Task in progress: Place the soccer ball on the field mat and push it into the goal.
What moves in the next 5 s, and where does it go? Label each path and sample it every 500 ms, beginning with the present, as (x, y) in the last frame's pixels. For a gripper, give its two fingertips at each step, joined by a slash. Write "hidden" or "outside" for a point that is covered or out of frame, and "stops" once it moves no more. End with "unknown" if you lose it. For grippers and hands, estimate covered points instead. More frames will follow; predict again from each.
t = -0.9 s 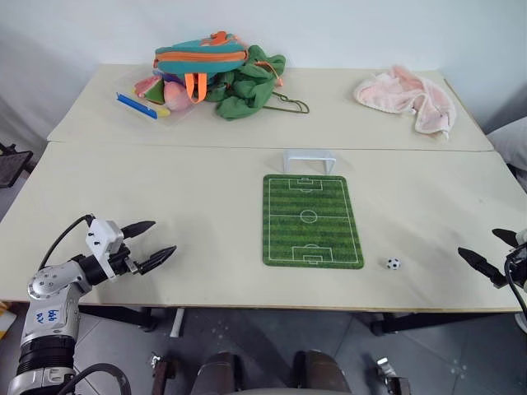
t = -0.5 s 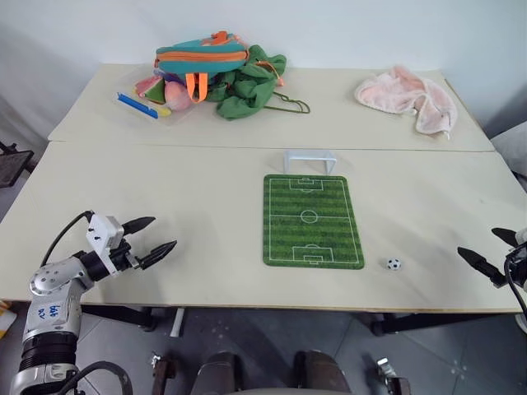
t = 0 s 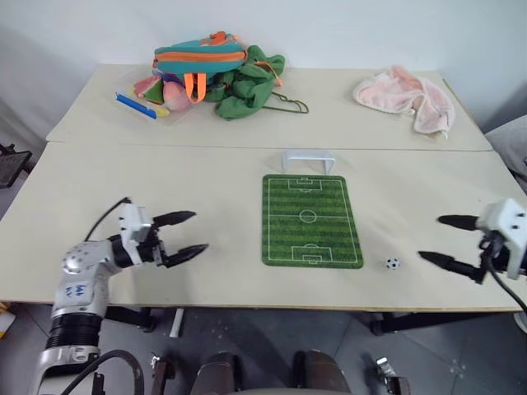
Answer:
small black and white soccer ball: (394, 264) (394, 264) (394, 264) (387, 245) (333, 248) (308, 249) (307, 251) (307, 251) (307, 247) stops
left gripper: (197, 213)/(208, 245) (221, 227)/(228, 263) (221, 230)/(229, 266) (224, 226)/(232, 262) (221, 231)/(229, 269) (217, 235)/(226, 274) (216, 235)/(225, 272) (217, 229)/(227, 266) (215, 227)/(224, 265) (205, 230)/(212, 268) (196, 233)/(200, 272)
right gripper: (437, 219)/(418, 253) (393, 238)/(386, 272) (388, 249)/(384, 275) (379, 239)/(376, 250) (324, 243)/(326, 254) (299, 244)/(303, 256) (297, 243)/(301, 259) (297, 241)/(301, 262) (296, 240)/(299, 261) (296, 245)/(299, 257) (296, 250)/(298, 253)

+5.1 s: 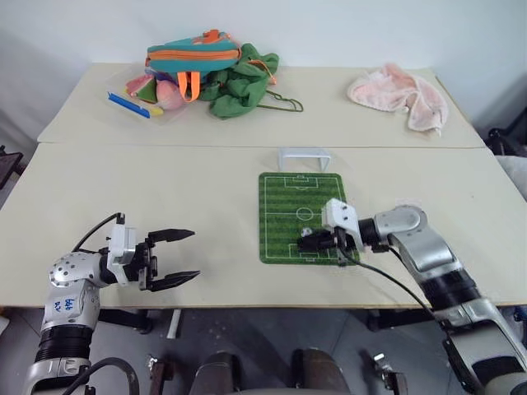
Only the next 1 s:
small black and white soccer ball: (306, 233) (303, 191) (300, 159)
left gripper: (195, 233)/(200, 272) (186, 219)/(195, 253) (170, 206)/(185, 235)
right gripper: (296, 242)/(297, 248) (344, 216)/(340, 229) (395, 199)/(385, 222)

